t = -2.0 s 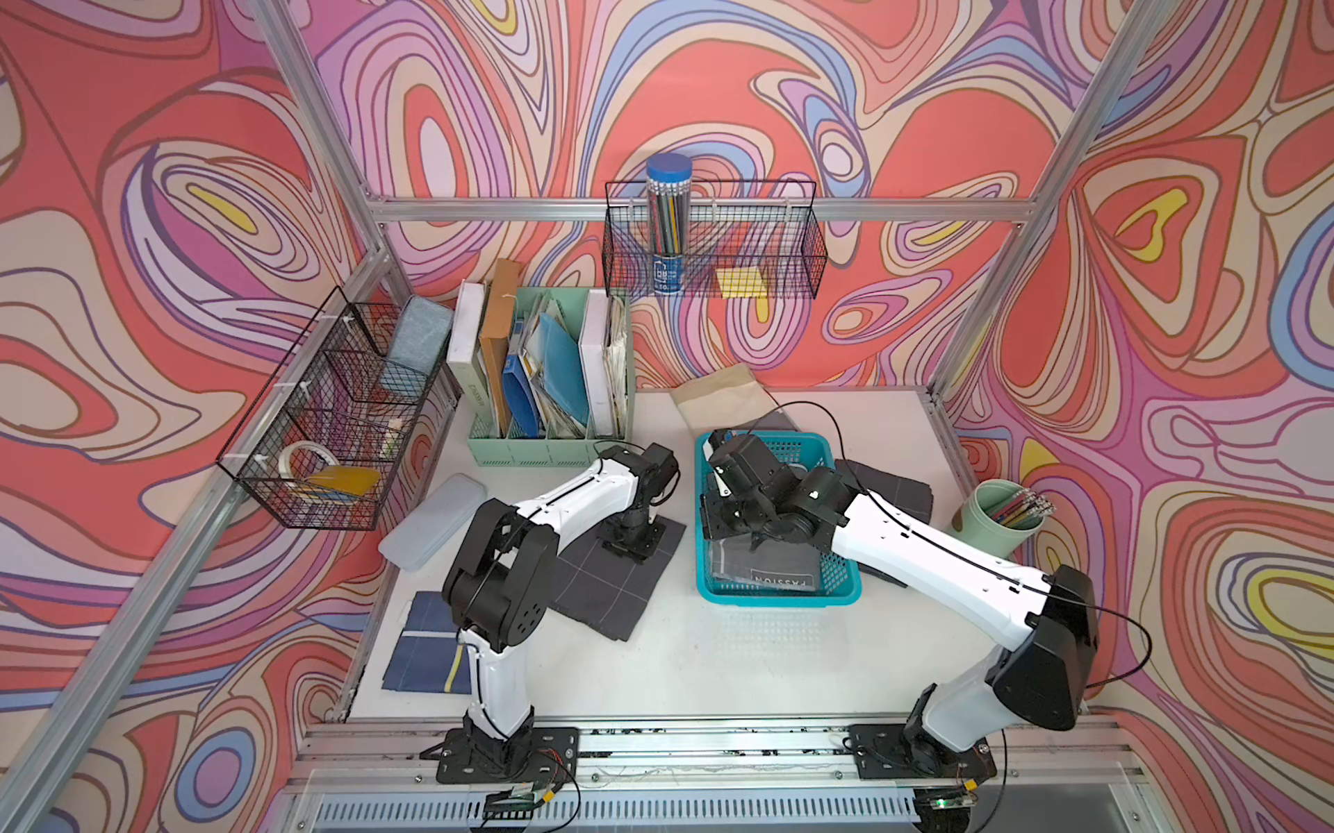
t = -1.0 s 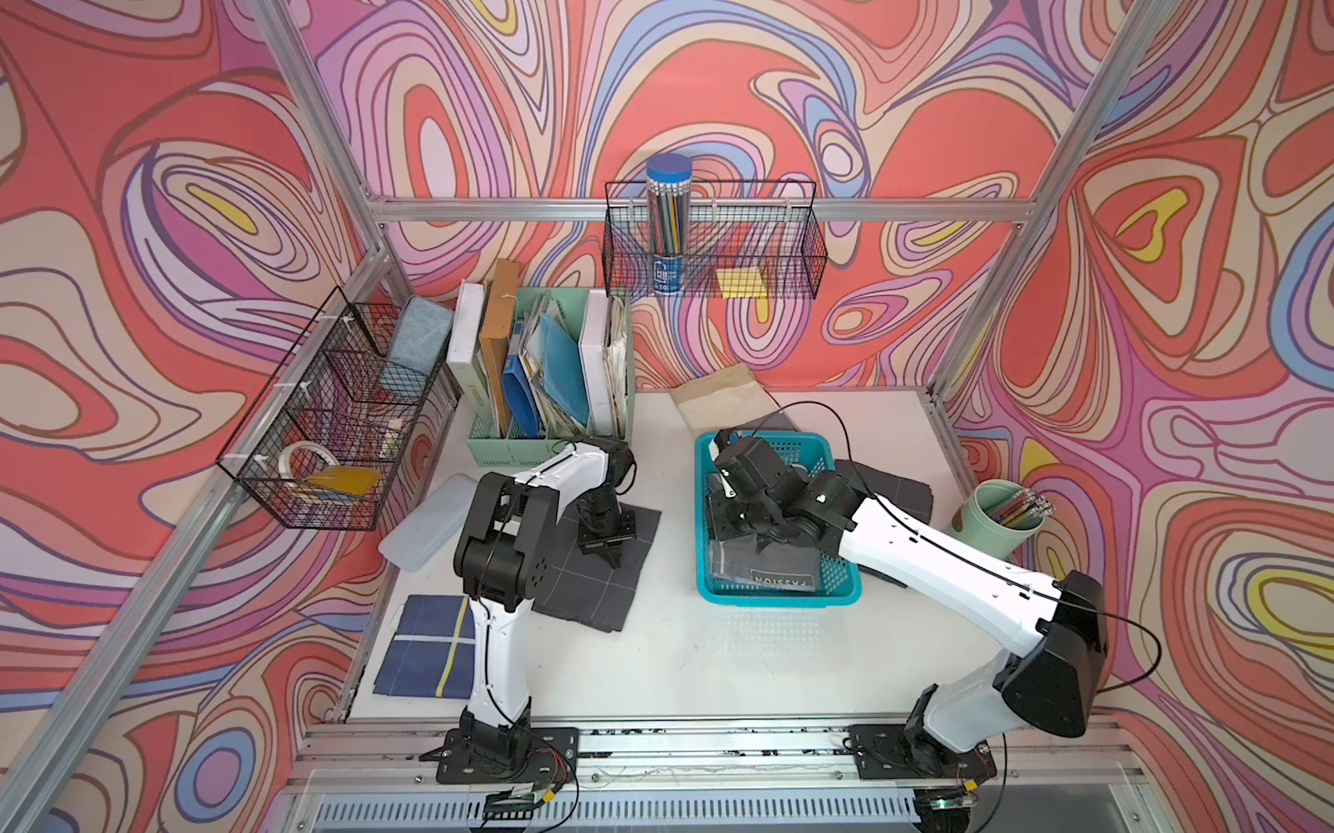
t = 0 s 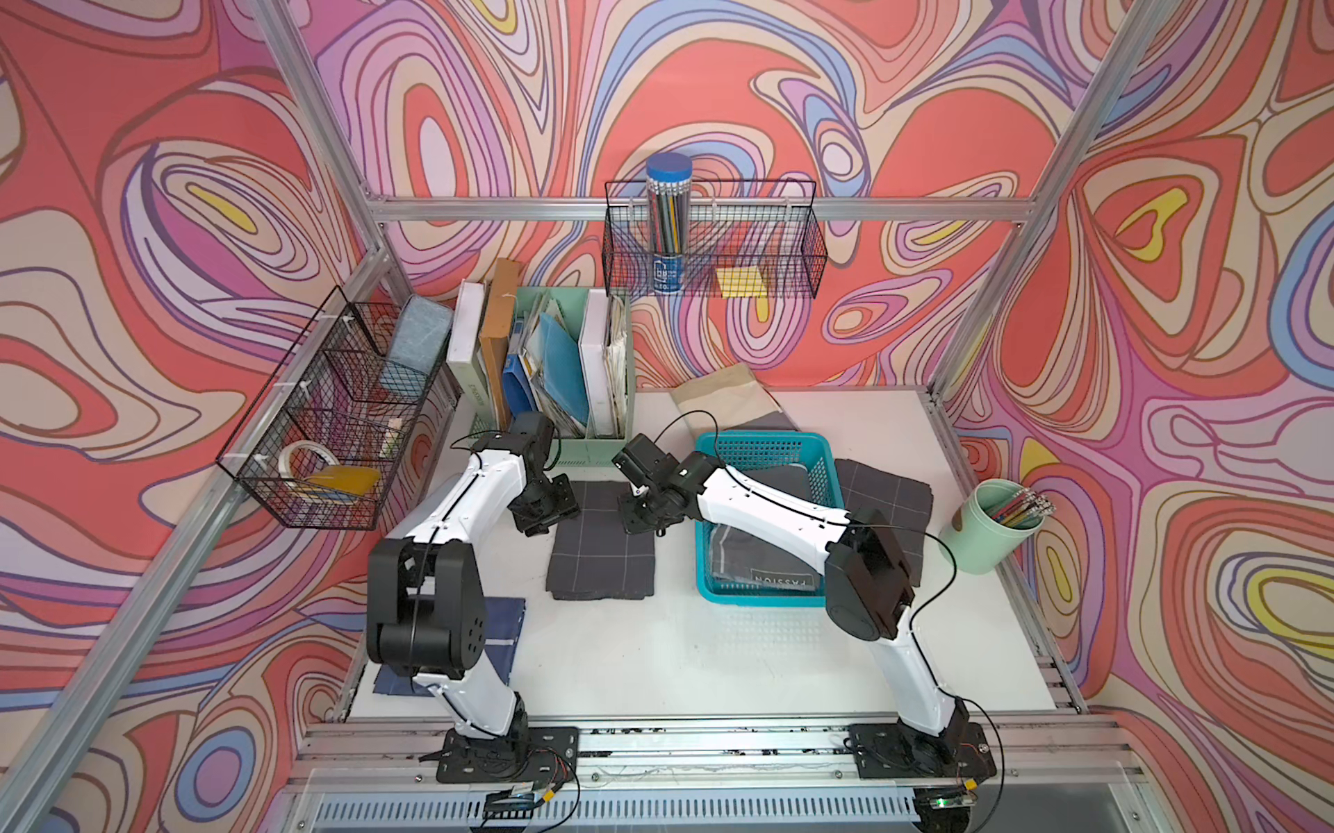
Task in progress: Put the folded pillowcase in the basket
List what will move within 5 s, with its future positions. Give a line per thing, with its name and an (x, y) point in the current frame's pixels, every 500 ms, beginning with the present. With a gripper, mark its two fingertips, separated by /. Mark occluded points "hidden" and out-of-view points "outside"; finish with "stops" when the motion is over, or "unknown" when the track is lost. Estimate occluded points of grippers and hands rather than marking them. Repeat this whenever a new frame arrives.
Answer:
dark grey checked pillowcase: (602, 541) (602, 541) (602, 541) (602, 540) (591, 523) (588, 503) (588, 491) (594, 469) (605, 454) stops
robot's left gripper: (550, 530)/(575, 519) (547, 545)/(575, 536) (553, 546)/(575, 540) (572, 540)/(573, 539) (563, 504)/(564, 503) (572, 481)/(573, 480) (575, 443)/(576, 442) (585, 420)/(586, 419) (590, 413)/(591, 412) stops
robot's right gripper: (628, 522)/(638, 519) (636, 545)/(637, 545) (634, 545)/(635, 545) (633, 544)/(635, 544) (630, 514)/(647, 514) (632, 515)/(652, 516) (646, 492)/(659, 503) (650, 487)/(657, 500) (670, 471)/(666, 488) (687, 468)/(682, 484) (673, 456)/(665, 473)

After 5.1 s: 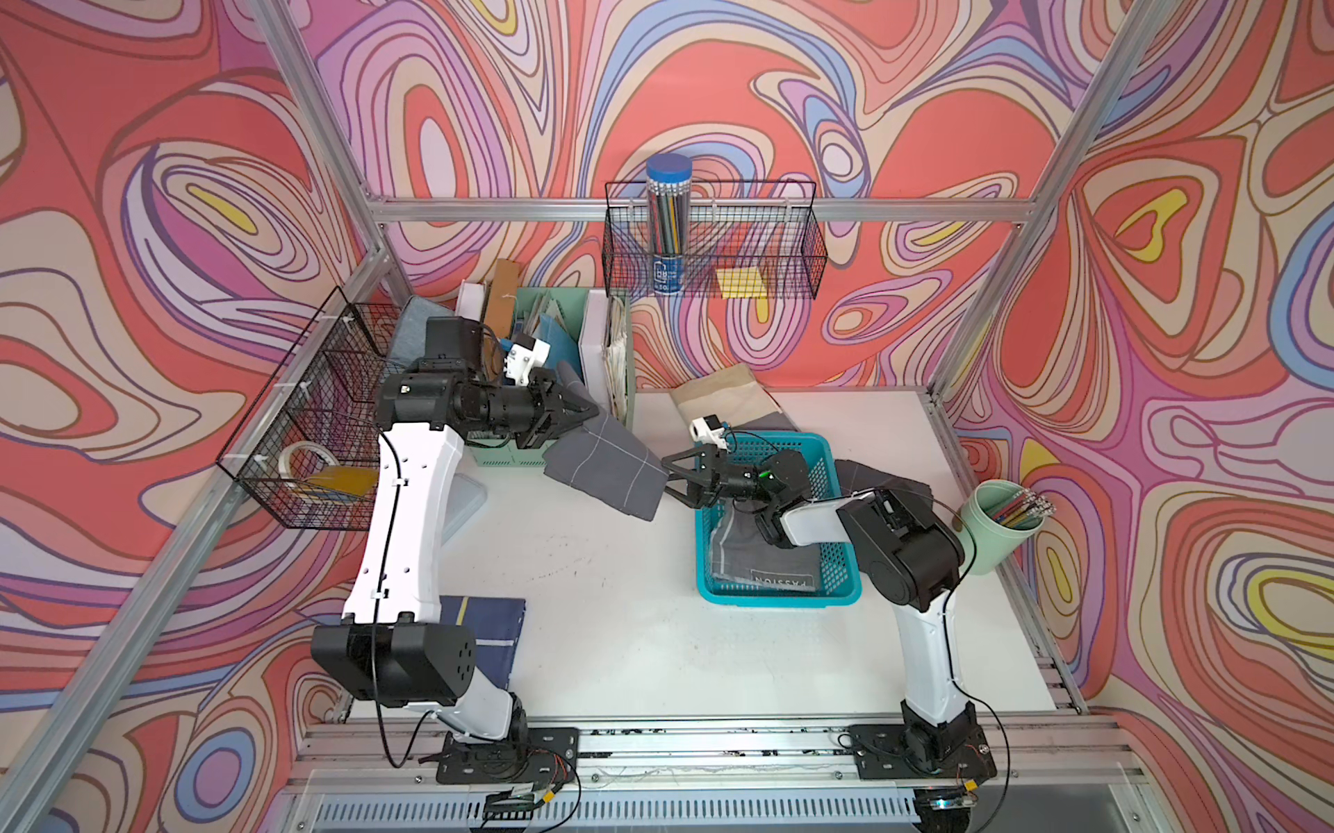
dark grey checked pillowcase: (607, 462) (610, 462) (627, 467) (665, 475) (748, 462) (761, 475) (767, 489) (773, 511) (772, 524) (768, 530) (762, 535)
robot's left gripper: (596, 412)/(597, 411) (596, 413)/(597, 411) (599, 419)/(600, 418) (657, 445)/(658, 445) (732, 448)/(732, 447) (754, 448)/(755, 448) (758, 469)/(759, 468) (747, 491)/(748, 491) (747, 507)/(749, 507) (734, 522)/(735, 522) (711, 525)/(748, 522)
robot's right gripper: (663, 463)/(655, 481) (659, 461)/(649, 479) (649, 450)/(645, 456) (675, 456)/(675, 458) (736, 454)/(737, 456) (771, 474)/(773, 476) (787, 478)/(790, 480) (791, 498)/(794, 501) (794, 520)/(796, 523) (796, 527)/(811, 536) (825, 486)/(842, 495)

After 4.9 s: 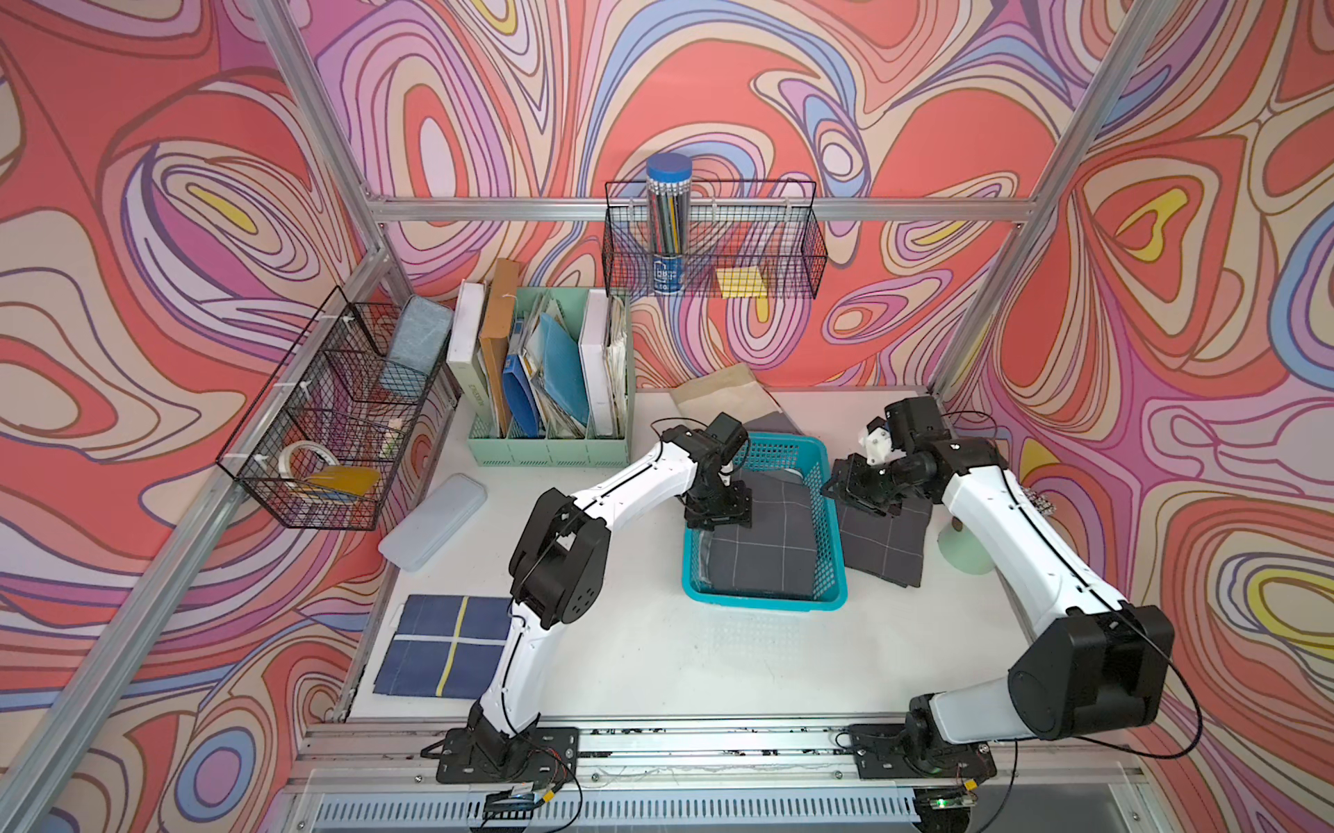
navy striped pillowcase: (450, 646) (450, 646) (450, 646) (450, 646) (450, 646) (450, 646) (450, 646) (459, 636) (526, 605) (563, 600) (563, 600)
robot's left gripper: (715, 528)/(749, 525) (760, 486)/(762, 485) (778, 530)/(778, 530) (760, 488)/(761, 488) (590, 532)/(591, 532) (518, 523)/(519, 522) (515, 528)/(515, 527) (520, 530)/(520, 530) (529, 529)/(530, 529) (545, 507)/(546, 507) (558, 505)/(558, 504)
robot's right gripper: (823, 492)/(841, 501) (838, 489)/(839, 490) (857, 479)/(859, 479) (850, 473)/(852, 474) (715, 514)/(716, 514) (580, 571)/(582, 571) (526, 635)/(527, 634) (506, 622)/(507, 622) (593, 583)/(594, 583) (608, 545)/(610, 544) (619, 594)/(621, 593)

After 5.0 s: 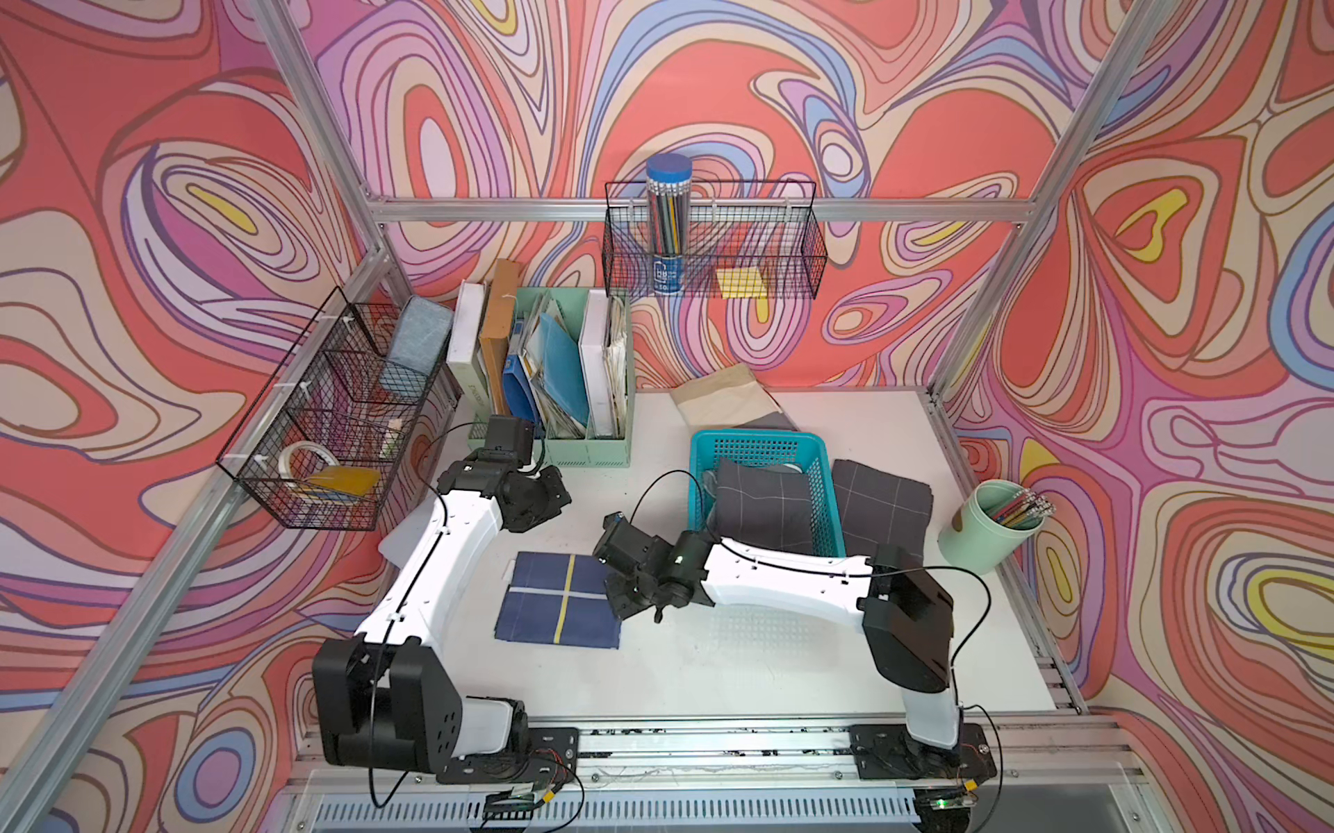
navy striped pillowcase: (563, 600) (563, 600) (569, 596) (566, 591) (562, 587) (600, 597) (594, 567) stops
robot's left gripper: (558, 505)/(558, 504) (572, 512)/(573, 511) (581, 547)/(582, 547) (573, 564)/(574, 563) (589, 597)/(589, 597) (637, 611)/(637, 611) (638, 557)/(638, 556) (610, 522)/(610, 521) (534, 567)/(561, 559) (536, 574)/(563, 566) (546, 573)/(564, 567)
robot's right gripper: (619, 594)/(621, 593) (603, 634)/(605, 633) (634, 607)/(635, 606) (639, 535)/(641, 534) (656, 476)/(658, 475) (728, 454)/(730, 454) (749, 458)/(751, 458) (701, 491)/(703, 490) (609, 559)/(631, 552) (615, 569)/(632, 565) (617, 567)/(632, 564)

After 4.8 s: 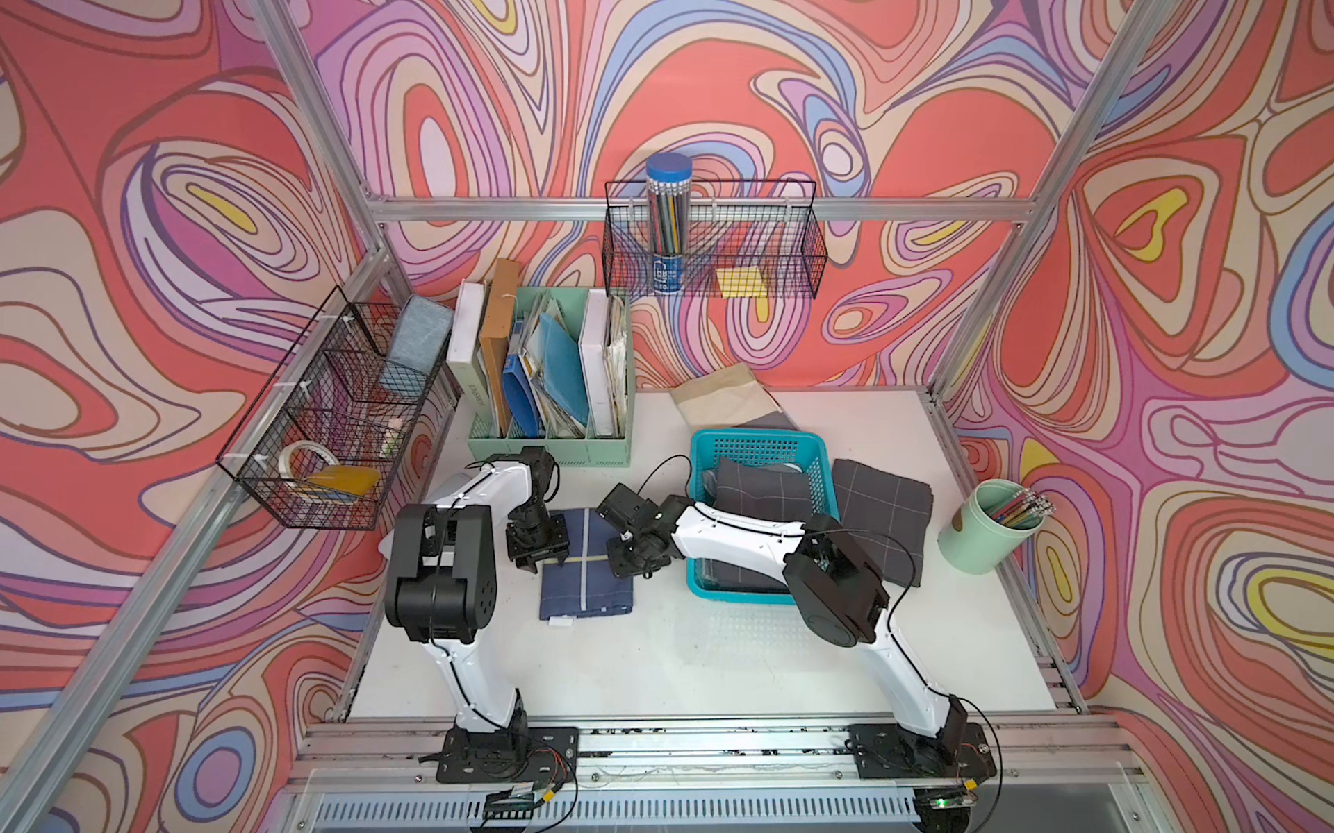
dark grey checked pillowcase: (763, 529) (763, 529) (763, 529) (763, 529) (763, 529) (763, 529) (763, 529) (763, 529) (763, 529) (761, 533) (711, 556)
navy striped pillowcase: (588, 562) (588, 561) (574, 543) (578, 508) (634, 469) (718, 476) (761, 515) (766, 522) (762, 521) (761, 521) (709, 546)
teal plastic basket: (765, 519) (765, 519) (765, 519) (765, 519) (765, 519) (765, 519) (765, 519) (765, 519) (765, 519) (763, 521) (713, 544)
grey lettered pillowcase: (757, 531) (757, 531) (757, 531) (757, 531) (757, 531) (757, 531) (757, 531) (757, 531) (757, 531) (755, 535) (704, 556)
robot's left gripper: (538, 571)/(562, 564) (555, 569)/(555, 569) (549, 521)/(550, 521) (549, 503)/(550, 503) (625, 458)/(626, 458) (725, 448)/(726, 448) (750, 508)/(751, 507) (715, 509)/(752, 504) (669, 494)/(708, 497) (692, 514)/(698, 514) (641, 528)/(648, 528)
robot's right gripper: (616, 568)/(632, 564) (617, 567)/(632, 564) (620, 562)/(636, 559) (623, 517)/(640, 515) (763, 462)/(784, 466) (843, 447)/(865, 454) (851, 450)/(874, 458) (847, 455)/(869, 462) (837, 457)/(859, 464) (832, 458)/(852, 463) (812, 456)/(831, 461)

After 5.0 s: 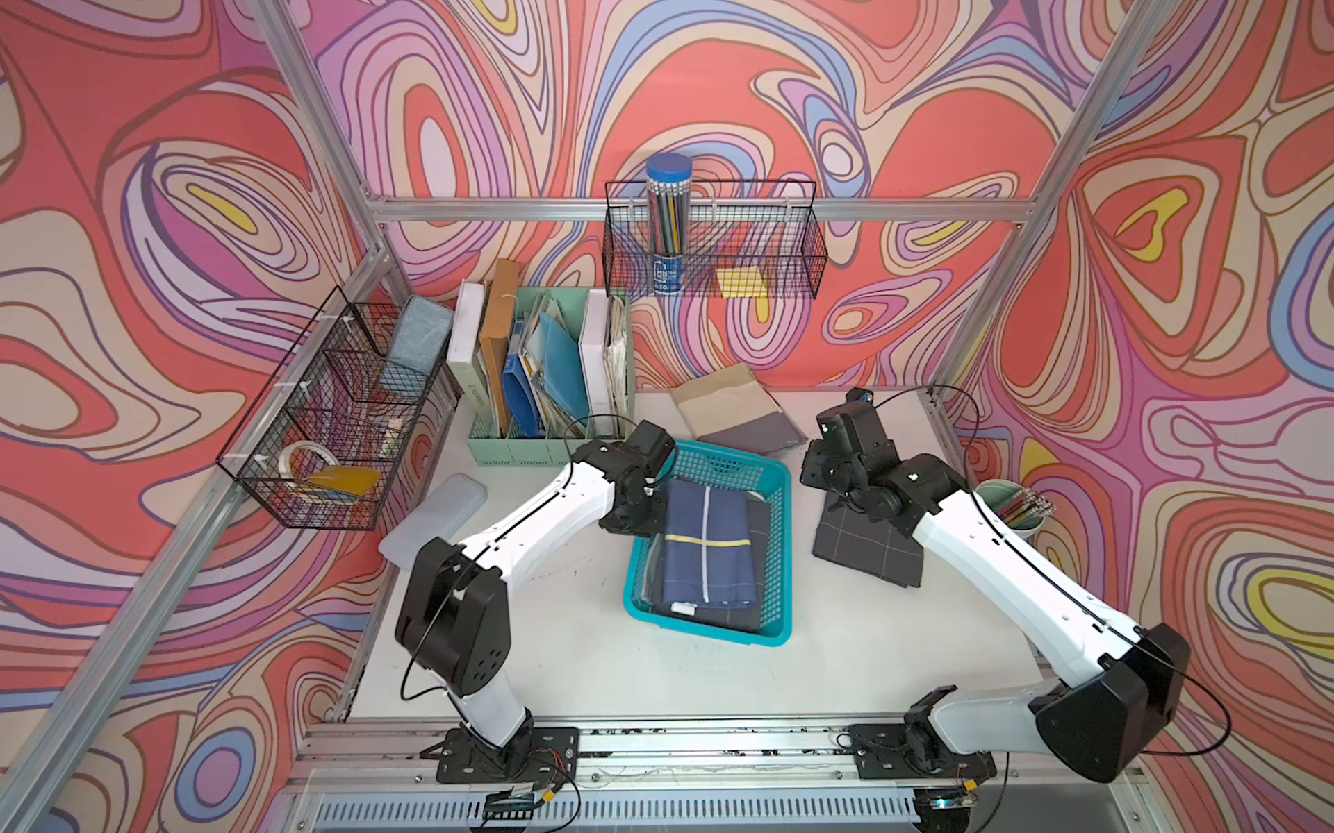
dark grey checked pillowcase: (711, 556) (646, 560) stops
navy striped pillowcase: (709, 546) (644, 550) stops
teal plastic basket: (713, 544) (646, 548) stops
dark grey checked pillowcase: (878, 521) (878, 521) (878, 521) (878, 521) (845, 529) (817, 541) (813, 546) (813, 546) (813, 546) (817, 544) (825, 553)
grey lettered pillowcase: (704, 556) (640, 560) (637, 562) (635, 564) (634, 564) (634, 564) hidden hidden hidden hidden hidden
robot's left gripper: (642, 528)/(648, 528) (569, 543)/(576, 543) (567, 552)/(574, 552) (541, 560)/(574, 563) (529, 511)/(578, 509) (617, 520)/(657, 519) (726, 535)/(769, 539) (777, 554)/(816, 555) (772, 561)/(806, 565) stops
robot's right gripper: (812, 456)/(831, 461) (837, 471)/(839, 472) (833, 507)/(834, 507) (831, 516)/(832, 517) (818, 521)/(819, 522) (795, 541)/(796, 541) (875, 478)/(879, 480) (858, 523)/(860, 524) (819, 505)/(820, 505) (816, 517)/(817, 517) (838, 529)/(839, 530)

